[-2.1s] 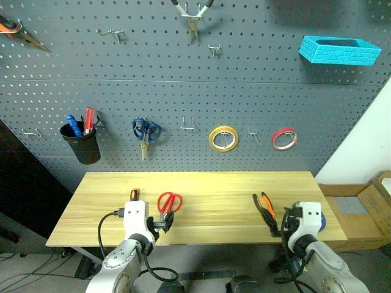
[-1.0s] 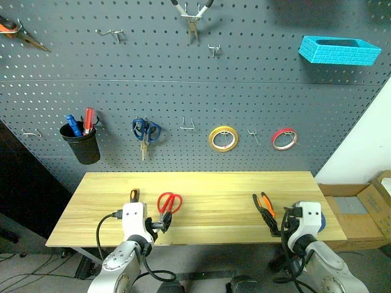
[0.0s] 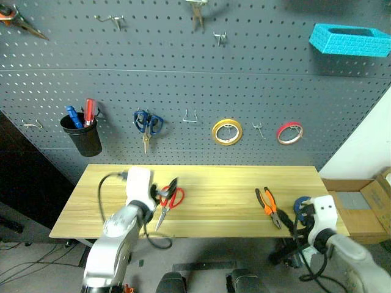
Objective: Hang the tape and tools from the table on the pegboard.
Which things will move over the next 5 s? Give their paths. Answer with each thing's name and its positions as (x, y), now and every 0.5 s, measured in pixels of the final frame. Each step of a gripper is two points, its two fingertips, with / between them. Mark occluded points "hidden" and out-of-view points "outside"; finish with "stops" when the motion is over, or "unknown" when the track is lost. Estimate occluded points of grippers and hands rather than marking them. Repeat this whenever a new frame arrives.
blue tape roll: (309, 211) (312, 202) (317, 194) (321, 189) (321, 186) (310, 159) (290, 125) (272, 122) (263, 119) (263, 114) (279, 107)
orange and black pliers: (269, 208) (271, 199) (274, 191) (276, 186) (276, 186) (274, 189) (270, 193) (271, 196) (272, 193) (271, 187) (279, 186)
red scissors: (169, 205) (166, 197) (164, 190) (163, 185) (164, 185) (164, 188) (165, 192) (167, 192) (168, 189) (166, 185) (169, 179)
black and orange screwdriver: hidden (131, 197) (128, 190) (125, 186) (126, 186) (128, 189) (131, 192) (134, 192) (134, 189) (131, 186) (132, 179)
left gripper: (145, 175)/(177, 178) (203, 167)/(223, 181) (247, 172)/(255, 195) (274, 175)/(275, 205) (264, 174)/(269, 203) (236, 165)/(251, 189) (214, 151)/(235, 169) (211, 141)/(232, 157) (214, 162)/(232, 183) (218, 192)/(232, 221) (213, 192)/(225, 221)
right gripper: (276, 208)/(302, 204) (288, 200)/(313, 197) (294, 196)/(319, 192) (302, 191)/(321, 190) (308, 191)/(314, 190) (291, 172)/(297, 168) (268, 141)/(275, 135) (257, 138)/(268, 130) (254, 151)/(276, 146) (259, 172)/(285, 175) (267, 170)/(286, 173)

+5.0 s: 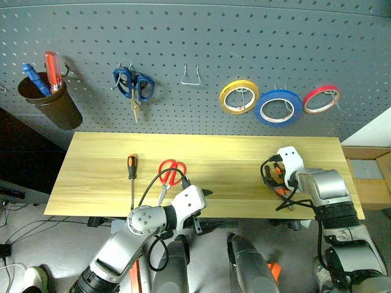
blue tape roll: (279, 107) (280, 105) (282, 109) (284, 116) (281, 122) (285, 118) (289, 112) (291, 112) (288, 110) (282, 107) (285, 106)
orange and black pliers: (279, 186) (280, 183) (254, 161) (222, 123) (212, 45) (209, 42) (204, 48) (205, 63) (200, 61) (195, 59) (197, 55)
red scissors: (169, 179) (169, 178) (171, 178) (175, 180) (179, 183) (177, 179) (177, 175) (177, 175) (175, 175) stops
black and orange screwdriver: (132, 179) (131, 177) (134, 177) (139, 178) (145, 183) hidden hidden hidden (138, 173) stops
left gripper: (213, 192)/(225, 220) (212, 194)/(223, 223) (193, 183)/(212, 207) (169, 163)/(198, 179) (165, 110)/(194, 125) (179, 109)/(204, 124) (181, 111)/(205, 127) (179, 116)/(204, 131) (162, 148)/(192, 154) (149, 176)/(181, 181) (146, 184)/(174, 188)
right gripper: (266, 169)/(287, 173) (270, 178)/(286, 178) (244, 161)/(261, 156) (210, 127)/(232, 118) (196, 51)/(224, 38) (194, 46)/(220, 36) (189, 51)/(218, 42) (186, 67)/(221, 56) (206, 137)/(231, 116) (204, 202)/(216, 171) (197, 208)/(207, 175)

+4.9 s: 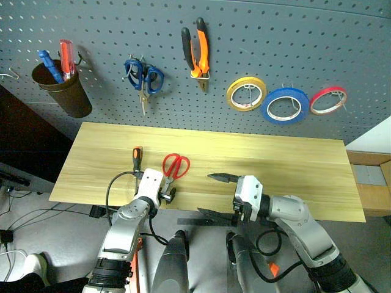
blue tape roll: (285, 106) (285, 105) (285, 104) (288, 112) (282, 120) (280, 123) (280, 121) (283, 115) (292, 105) (293, 98) (294, 96)
orange and black pliers: (197, 55) (195, 54) (193, 54) (201, 62) (207, 75) (205, 80) (206, 78) (205, 70) (203, 51) (197, 39) (194, 37)
red scissors: (173, 173) (172, 173) (169, 173) (167, 153) (152, 110) (154, 107) (152, 106) (149, 98) (143, 85) (131, 79) (133, 76)
black and orange screwdriver: (137, 171) (136, 171) (135, 171) (139, 173) (143, 180) (144, 183) (143, 181) (142, 175) (138, 168) (133, 165) (131, 164)
left gripper: (145, 184)/(175, 188) (154, 184)/(170, 186) (159, 183)/(165, 185) (159, 167)/(164, 168) (146, 128)/(150, 130) (146, 126)/(154, 128) (135, 138)/(156, 143) (117, 164)/(143, 166) (115, 166)/(143, 167) (119, 160)/(145, 161) (122, 156)/(140, 157)
right gripper: (197, 208)/(207, 175) (195, 206)/(206, 175) (199, 203)/(210, 173) (207, 168)/(228, 142) (209, 127)/(235, 107) (211, 124)/(237, 105) (209, 137)/(236, 117) (192, 173)/(212, 146) (183, 176)/(200, 150) (192, 175)/(209, 150) (195, 176)/(212, 151)

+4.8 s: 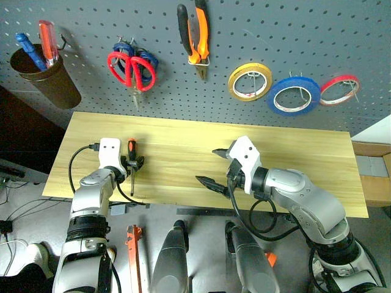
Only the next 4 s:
blue tape roll: (294, 96) (295, 95) (294, 110) (295, 117) (294, 115) (291, 112) stops
orange and black pliers: (195, 37) (194, 36) (208, 56) (215, 64) (212, 62) (208, 58) stops
red scissors: (133, 77) (133, 76) (151, 87) (160, 92) (155, 89) (150, 87) stops
black and orange screwdriver: (132, 164) (129, 165) (83, 79) hidden (74, 29) (73, 40) (71, 58) (68, 67) (68, 73)
left gripper: (120, 157)/(143, 157) (126, 155)/(134, 156) (77, 75)/(87, 76) (60, 17)/(71, 18) (66, 14)/(76, 15) (67, 33)/(78, 34) (65, 50)/(76, 51) (48, 55)/(83, 58) (38, 57)/(82, 60)
right gripper: (195, 176)/(212, 151) (195, 175)/(212, 150) (178, 119)/(206, 102) (170, 74)/(203, 62) (173, 59)/(206, 48) (176, 63)/(209, 52) (178, 71)/(209, 59) (178, 74)/(209, 63) (178, 84)/(209, 71)

